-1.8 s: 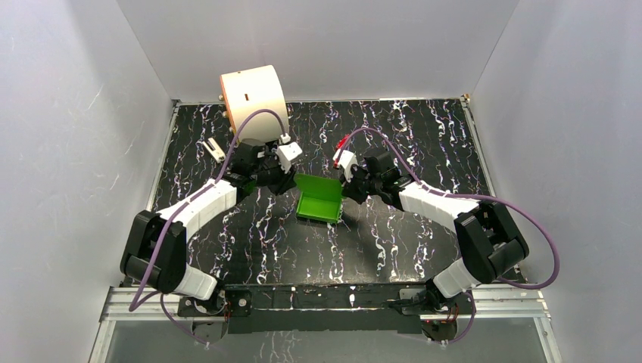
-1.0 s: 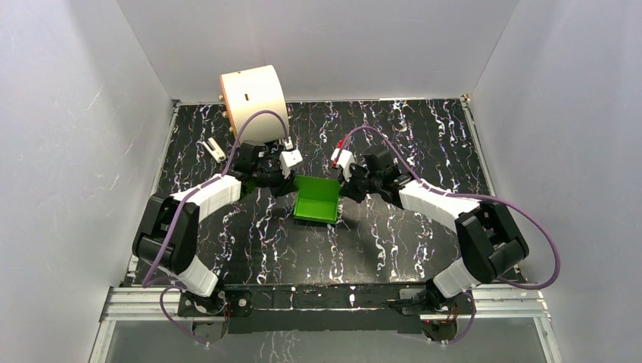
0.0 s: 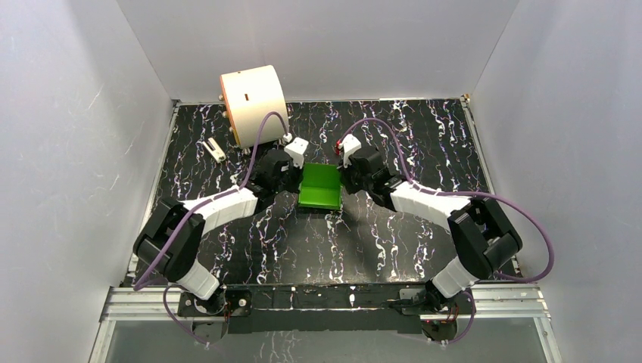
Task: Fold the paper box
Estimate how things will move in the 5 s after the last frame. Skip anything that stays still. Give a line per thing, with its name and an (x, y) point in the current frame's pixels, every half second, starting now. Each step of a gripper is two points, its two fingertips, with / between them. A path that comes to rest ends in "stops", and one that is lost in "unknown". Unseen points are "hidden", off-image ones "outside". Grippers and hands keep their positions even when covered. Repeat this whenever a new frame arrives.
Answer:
green paper box: (320, 187) (323, 187) (325, 188) (326, 190) (325, 194) (326, 196) (327, 198) stops
robot's left gripper: (300, 176)/(302, 177) (304, 181)/(306, 181) (305, 178)/(308, 178) (305, 182)/(308, 181) (304, 188)/(307, 187) (308, 191)/(311, 190) (308, 192)/(312, 191) (306, 194)/(310, 194) (293, 191)/(303, 192) (287, 188)/(298, 191) (300, 190)/(307, 194)
robot's right gripper: (342, 179)/(342, 179) (344, 179)/(344, 179) (345, 179)/(345, 179) (344, 181)/(344, 181) (345, 185)/(345, 185) (345, 186)/(345, 186) (348, 188)/(348, 188) (347, 190)/(351, 190) (342, 191)/(355, 188) (344, 193)/(356, 185) (348, 192)/(348, 191)

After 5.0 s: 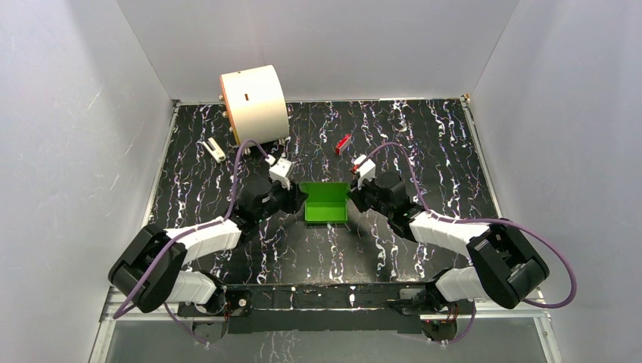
green paper box: (325, 203) (324, 202) (323, 202) (323, 196) (318, 192) (322, 190) (320, 190) stops
robot's left gripper: (300, 190)/(308, 194) (296, 184)/(304, 188) (298, 188)/(302, 191) (302, 187)/(304, 188) (300, 184)/(302, 184) (304, 185)/(305, 185) (308, 188)/(309, 189) (304, 200)/(307, 201) (290, 182)/(297, 184) (286, 178)/(294, 183) (290, 174)/(297, 180)
robot's right gripper: (348, 192)/(348, 192) (347, 192)/(347, 192) (346, 191)/(346, 191) (345, 188)/(345, 188) (340, 184)/(340, 184) (341, 176)/(341, 176) (344, 184)/(344, 184) (341, 190)/(341, 190) (344, 186)/(344, 186) (344, 182)/(344, 182) (339, 181)/(339, 181)

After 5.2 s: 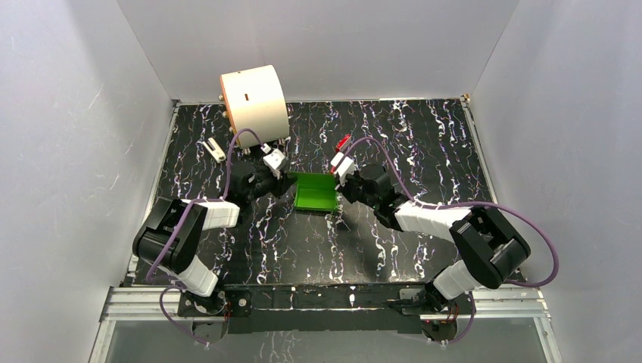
robot's left gripper: (295, 175)/(298, 178) (296, 178)/(297, 179) (298, 175)/(300, 175) (299, 174)/(301, 174) (300, 179)/(303, 179) (300, 182)/(302, 181) (298, 191)/(302, 190) (293, 203)/(298, 202) (288, 199)/(299, 198) (264, 185)/(272, 182) (276, 183)/(281, 181)
robot's right gripper: (337, 182)/(337, 182) (337, 180)/(337, 180) (339, 177)/(339, 177) (338, 176)/(338, 176) (339, 181)/(339, 181) (338, 184)/(338, 184) (338, 190)/(338, 190) (338, 200)/(340, 199) (334, 197)/(346, 192) (351, 186)/(360, 180) (342, 185)/(348, 180)

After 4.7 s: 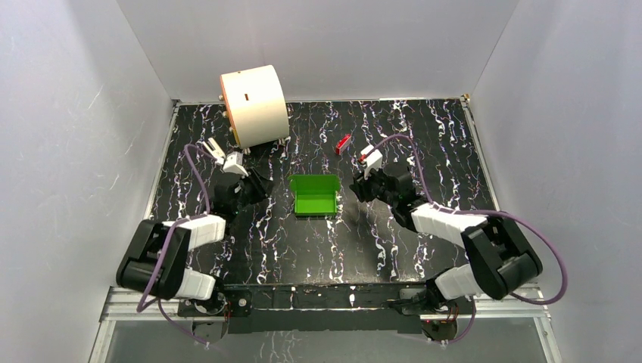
robot's left gripper: (268, 184)/(275, 182) (281, 183)/(286, 182) (294, 184)/(297, 184) (293, 182)/(297, 181) (280, 178)/(288, 178) (288, 177)/(295, 180) (291, 174)/(297, 177) (296, 175)/(298, 177) stops
robot's right gripper: (350, 185)/(357, 179) (338, 186)/(343, 180) (336, 183)/(336, 183) (338, 179)/(338, 179) (342, 177)/(342, 177) (339, 179)/(339, 179) (337, 180)/(337, 180) stops

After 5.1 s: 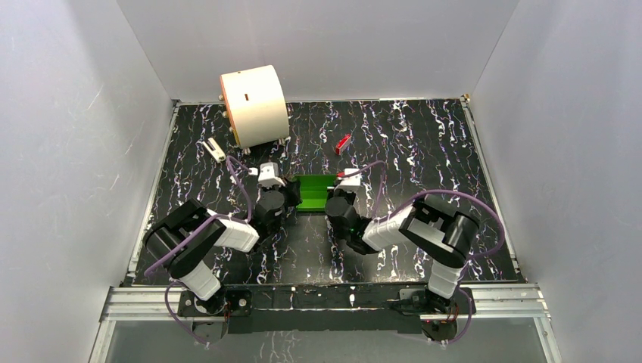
green paper box: (315, 194) (314, 197) (313, 200) (312, 202) stops
robot's left gripper: (298, 181)/(300, 181) (297, 190)/(299, 189) (297, 206)/(299, 206) (287, 215)/(295, 214) (269, 208)/(288, 203) (272, 196)/(290, 190) (283, 202)/(297, 197) (290, 197)/(301, 193) stops
robot's right gripper: (335, 183)/(335, 183) (334, 192)/(334, 192) (334, 202)/(334, 202) (331, 202)/(331, 202) (331, 202)/(331, 202) (331, 202)/(331, 202) (328, 202)/(330, 202) (321, 206)/(332, 204) (320, 216)/(342, 210) (328, 219)/(353, 210) (325, 197)/(345, 194)

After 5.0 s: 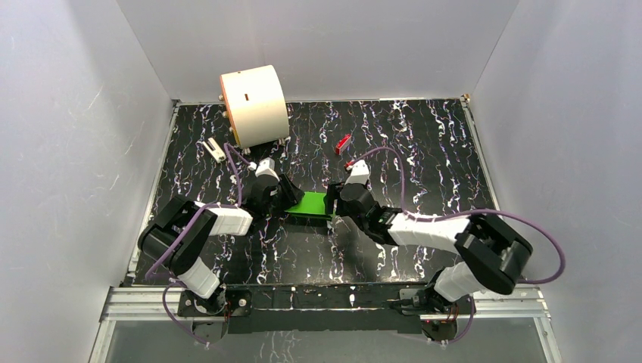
robot's left gripper: (293, 197)/(302, 194) (293, 199)/(302, 196) (289, 202)/(297, 198) (286, 212)/(296, 208) (285, 215)/(298, 211) (277, 227)/(292, 216) (293, 228)/(300, 222) (297, 223)/(301, 221) (297, 221)/(300, 220) (283, 220)/(296, 215) (279, 200)/(296, 197)
robot's right gripper: (326, 197)/(345, 195) (323, 206)/(332, 206) (323, 203)/(329, 204) (322, 196)/(326, 195) (322, 198)/(329, 196) (321, 200)/(327, 198) (321, 201)/(327, 199) (327, 205)/(334, 202) (332, 209)/(338, 207) (324, 199)/(331, 195) (325, 196)/(339, 190)

